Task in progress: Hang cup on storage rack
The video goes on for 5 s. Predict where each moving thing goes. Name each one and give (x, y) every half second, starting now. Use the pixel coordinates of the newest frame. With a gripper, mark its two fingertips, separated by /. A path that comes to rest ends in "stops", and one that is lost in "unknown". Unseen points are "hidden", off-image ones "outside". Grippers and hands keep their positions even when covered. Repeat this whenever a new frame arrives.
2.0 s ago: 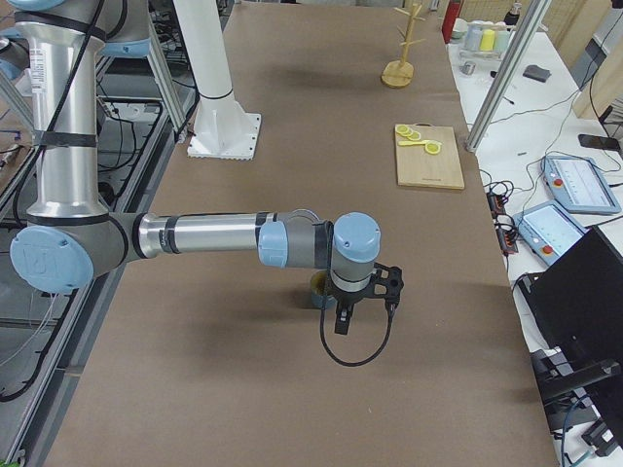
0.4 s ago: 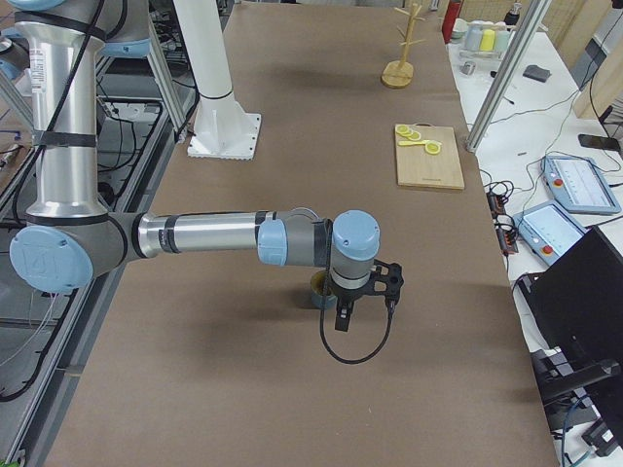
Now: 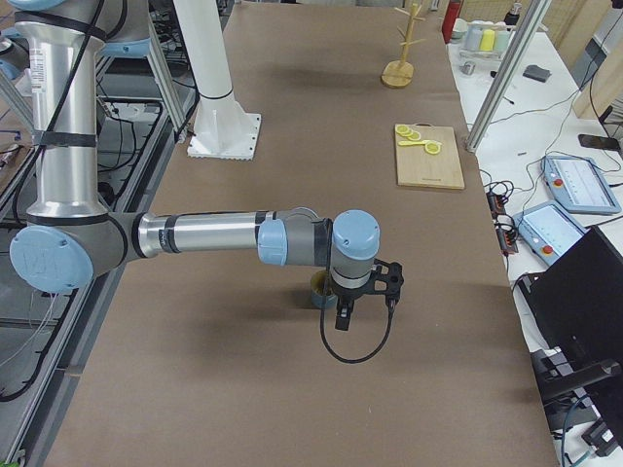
blue mug: (324, 290) (324, 290) (324, 290) (324, 290) (324, 290) (324, 290) (324, 290) (324, 290) (336, 270) (352, 242) (366, 200)
robot's right gripper: (349, 287)/(343, 322) (344, 283)/(333, 316) (329, 268)/(310, 295) (326, 268)/(302, 290) (327, 267)/(300, 285) (329, 268)/(302, 282) (327, 279)/(300, 293) (324, 283)/(300, 294) (317, 282)/(314, 283) (336, 256)/(335, 256) (362, 196)/(361, 197)

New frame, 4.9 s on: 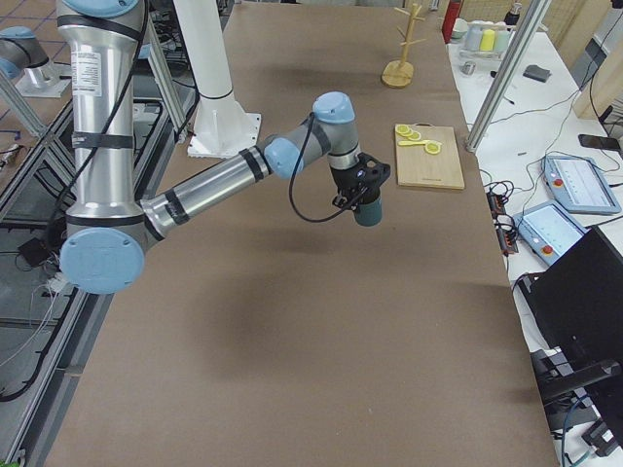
blue mug: (367, 206) (360, 173) (353, 140) (346, 115) (338, 118) (338, 122) (337, 125) (337, 126) (337, 126) (337, 126) hidden
robot's right gripper: (358, 211)/(357, 212) (355, 148)/(355, 149) (346, 124)/(346, 125) (347, 117)/(347, 118) (338, 121)/(338, 122) (339, 125)/(338, 125) (337, 128)/(337, 129) (337, 122)/(335, 130) (348, 106)/(342, 123) (360, 125)/(354, 143) (368, 151)/(364, 170)

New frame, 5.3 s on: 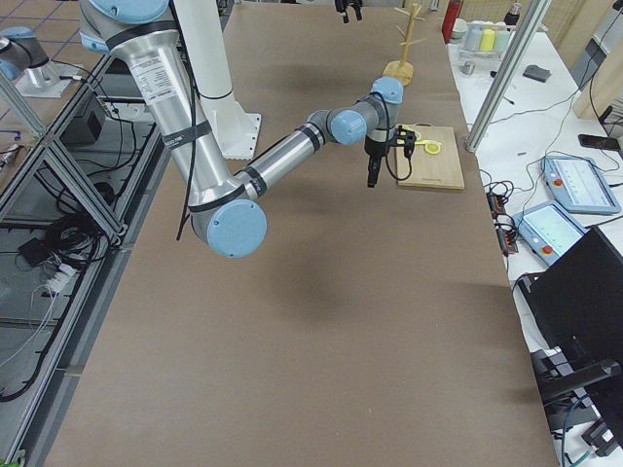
blue mug: hidden (337, 126) (337, 126) (337, 126) (337, 126) (337, 126) (340, 123) (369, 90) (397, 58) (419, 34) (431, 18)
robot's left gripper: (360, 16)/(347, 19) (355, 48)/(342, 54) (341, 84)/(329, 91) (334, 95)/(322, 103) (333, 107)/(321, 116) (331, 113)/(321, 120) (328, 117)/(325, 119) (344, 94)/(341, 95) (387, 50)/(386, 50) (406, 26)/(408, 23) (421, 11)/(423, 6)
robot's right gripper: (373, 166)/(370, 186) (378, 187)/(379, 208) (380, 188)/(381, 210) (381, 186)/(383, 208) (382, 183)/(384, 205) (383, 181)/(385, 202) (383, 181)/(385, 202) (383, 180)/(385, 202) (383, 177)/(385, 198) stops

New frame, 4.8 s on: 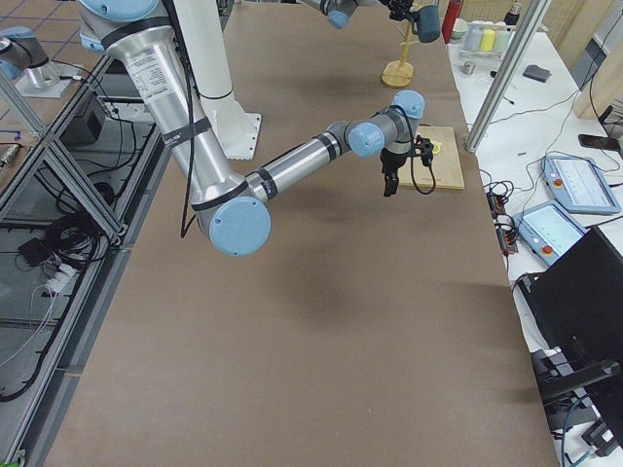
blue mug: (427, 24) (434, 12) (437, 5) (429, 10) (422, 16) (422, 17) (422, 18) (422, 19) stops
robot's left gripper: (415, 19)/(417, 15) (426, 1)/outside outside (418, 8)/(419, 2) (412, 11)/(413, 5) (412, 14)/(413, 8) (413, 14)/(413, 8) stops

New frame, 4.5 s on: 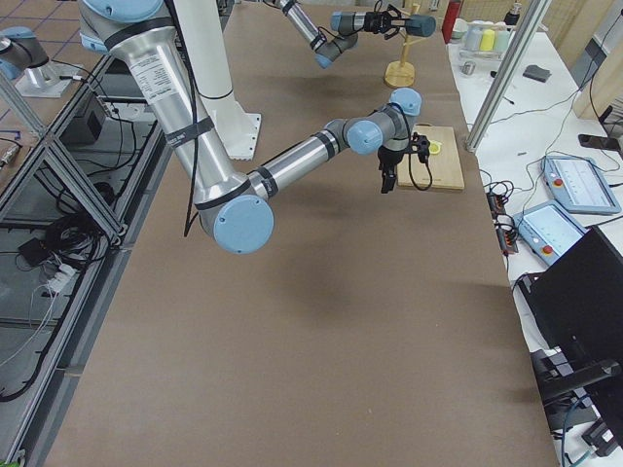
blue mug: (421, 25) (425, 23) (429, 21) (433, 19) (433, 19) (432, 20) (431, 20) (427, 20) (423, 21) (420, 20) (417, 21)
robot's left gripper: (411, 21)/(412, 16) (414, 19)/(415, 13) (420, 16)/(420, 11) (423, 15)/(424, 10) (426, 12)/(427, 7) (425, 14)/(426, 8) (422, 16)/(423, 10) (419, 16)/(420, 11) (415, 17)/(416, 12) (411, 15)/(412, 10) (408, 17)/(409, 11)

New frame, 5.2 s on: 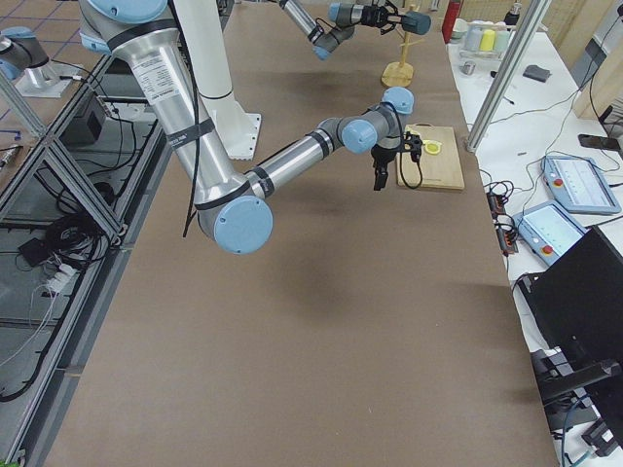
robot's left gripper: (407, 18)/(408, 13) (404, 22)/(406, 17) (404, 22)/(406, 17) (406, 20)/(407, 15) (406, 20)/(408, 12) (402, 27)/(408, 4) (395, 18)/outside outside outside outside outside
robot's right gripper: (375, 168)/(376, 189) (375, 168)/(376, 189) (375, 168)/(376, 189) (375, 168)/(376, 189) (374, 168)/(376, 189) (375, 168)/(376, 189) (374, 168)/(375, 189) (374, 165)/(375, 186) (374, 166)/(375, 187) (383, 178)/(383, 199) (393, 207)/(394, 232)

